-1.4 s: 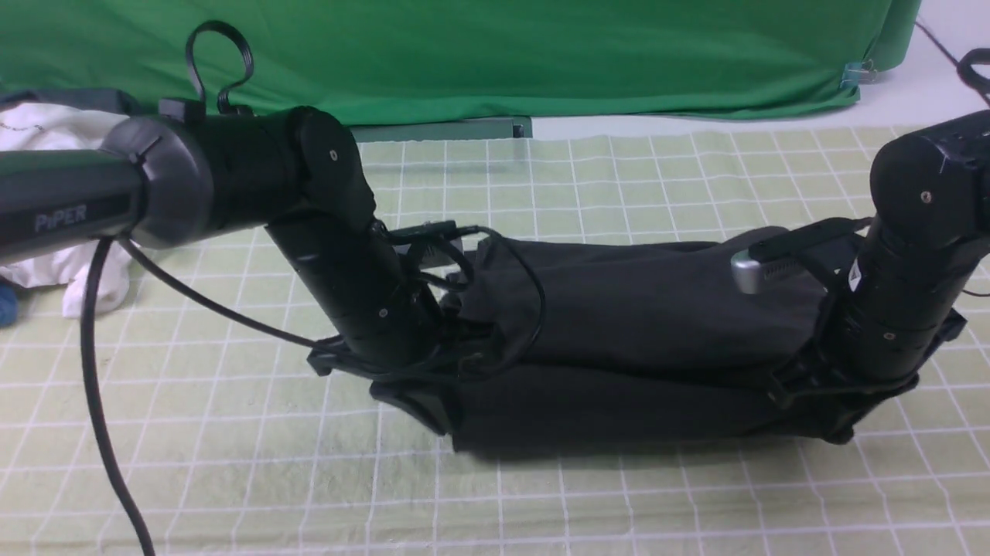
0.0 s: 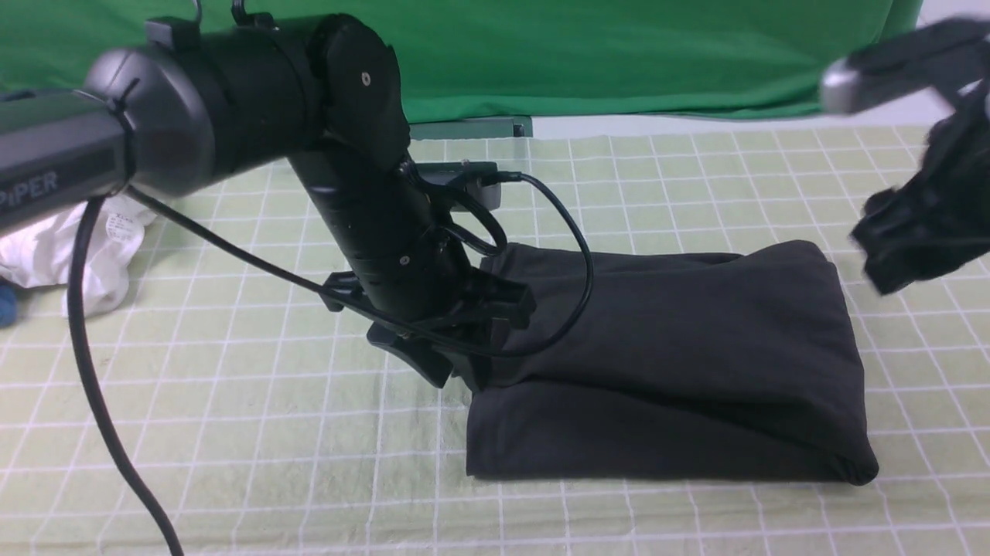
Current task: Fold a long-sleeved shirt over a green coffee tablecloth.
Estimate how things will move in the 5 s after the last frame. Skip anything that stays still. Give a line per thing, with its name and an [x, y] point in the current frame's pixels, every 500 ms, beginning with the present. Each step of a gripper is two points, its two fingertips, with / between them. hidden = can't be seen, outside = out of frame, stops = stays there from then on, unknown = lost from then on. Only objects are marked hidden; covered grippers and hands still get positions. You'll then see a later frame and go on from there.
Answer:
robot's left gripper: [449, 378]/[482, 383] [467, 274]/[502, 277] [478, 233]/[514, 235] [486, 230]/[507, 231] [489, 229]/[504, 230] [479, 214]/[495, 217] [458, 217]/[474, 220] [454, 218]/[461, 220] [281, 196]/[283, 197] [113, 196]/[115, 197] [185, 339]/[187, 340]
robot's right gripper: [879, 274]/[947, 247] outside outside outside outside outside outside outside outside stops

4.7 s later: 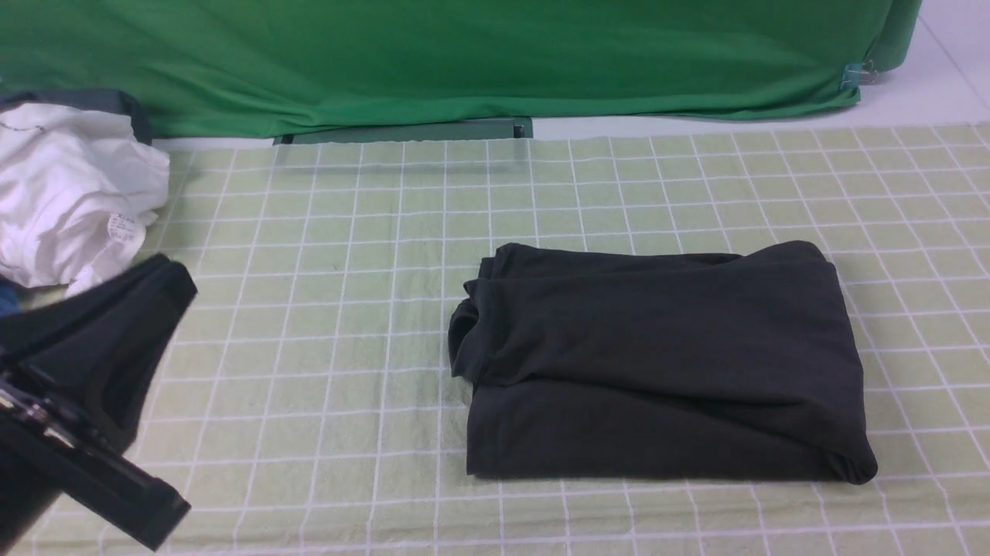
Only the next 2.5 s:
robot's left gripper: [172, 275]/[174, 276] [70, 346]/[72, 347] [17, 438]/[20, 438] [32, 468]/[35, 468] stops

